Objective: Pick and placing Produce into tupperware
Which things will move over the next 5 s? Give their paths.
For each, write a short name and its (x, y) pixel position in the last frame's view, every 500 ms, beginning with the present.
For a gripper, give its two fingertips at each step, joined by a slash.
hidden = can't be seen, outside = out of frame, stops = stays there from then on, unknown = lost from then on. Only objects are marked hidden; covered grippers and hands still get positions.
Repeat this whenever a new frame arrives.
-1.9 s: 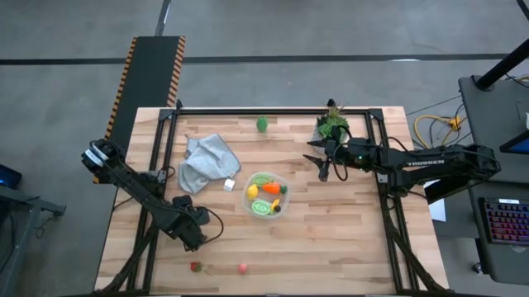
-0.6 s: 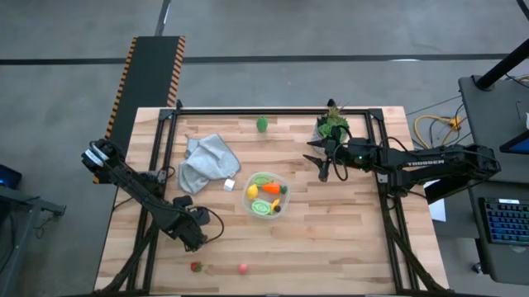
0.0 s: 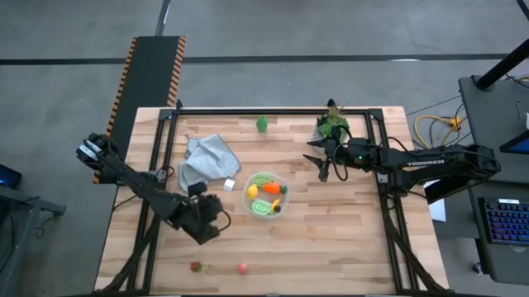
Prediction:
small brown toy fruit: hidden (252, 190) (253, 193) (254, 197) (255, 200) (255, 200) (256, 200) stops
robot's left gripper: (222, 208)/(222, 209) (253, 189)/(253, 190) (257, 192)/(257, 193) (260, 199)/(260, 200) (256, 200)/(257, 201) (256, 200)/(257, 201) (256, 196)/(258, 205) (258, 201)/(258, 213) (238, 211)/(235, 226) (236, 221)/(232, 236) (221, 245)/(219, 257)

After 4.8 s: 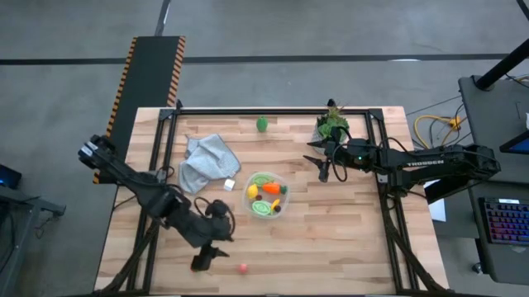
robot's left gripper: (231, 241)/(227, 254) (215, 259)/(211, 271) (202, 268)/(198, 280) (182, 272)/(177, 284) (191, 259)/(184, 273) (198, 259)/(189, 274) (201, 258)/(192, 274) (201, 260)/(194, 273) (200, 263)/(196, 270) (206, 259)/(203, 265) (225, 239)/(222, 245)

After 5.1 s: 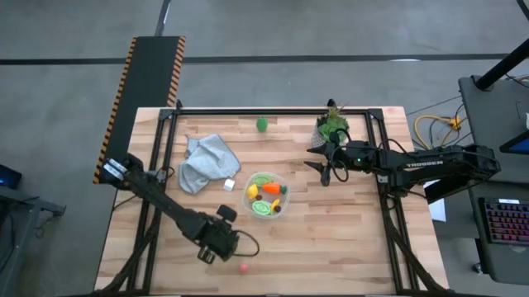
robot's left gripper: (228, 234)/(225, 240) (248, 208)/(245, 213) (264, 188)/(262, 194) (267, 187)/(264, 193) (267, 186)/(264, 194) (269, 184)/(264, 195) (270, 175)/(265, 189) (270, 171)/(266, 186) (270, 170)/(266, 184) (269, 171)/(265, 185) (270, 175)/(265, 189)

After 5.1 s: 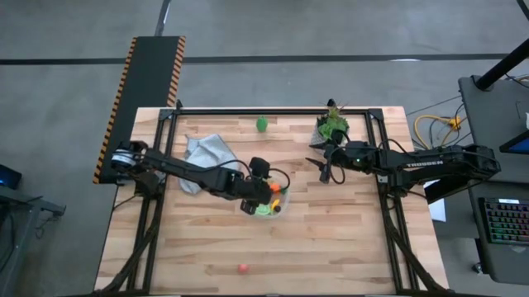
robot's left gripper: (270, 176)/(266, 190) (267, 190)/(264, 205) (266, 205)/(266, 222) (261, 222)/(262, 241) (241, 235)/(253, 243) (251, 262)/(262, 268) (237, 267)/(249, 272) (240, 268)/(252, 272) (237, 267)/(249, 271) stops

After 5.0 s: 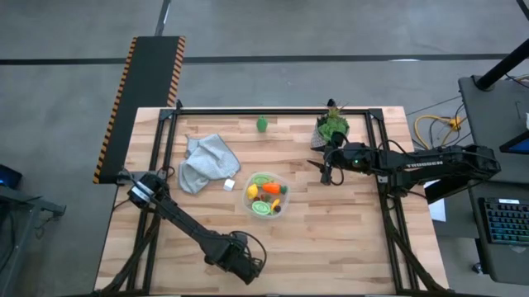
robot's left gripper: (234, 264)/(246, 268) (235, 263)/(242, 265) (251, 261)/(251, 262) (254, 217)/(255, 217) (259, 188)/(260, 190) (260, 189)/(262, 197) (266, 150)/(267, 160) (251, 99)/(261, 112) (241, 79)/(253, 88) (250, 75)/(261, 84) (247, 67)/(259, 75)

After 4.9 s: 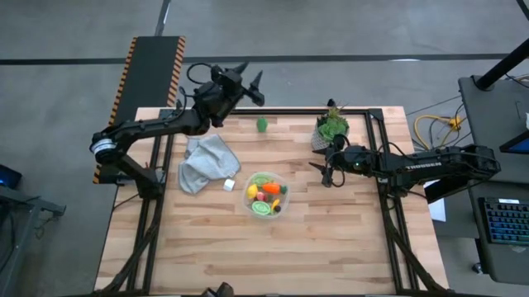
robot's left gripper: (244, 63)/(257, 70) (256, 91)/(267, 101) (252, 104)/(263, 110) (253, 113)/(263, 118) (265, 121)/(272, 130) (258, 116)/(266, 124) (262, 117)/(270, 124) (264, 116)/(271, 122) (264, 114)/(272, 123) (252, 112)/(264, 123) (255, 116)/(267, 127)

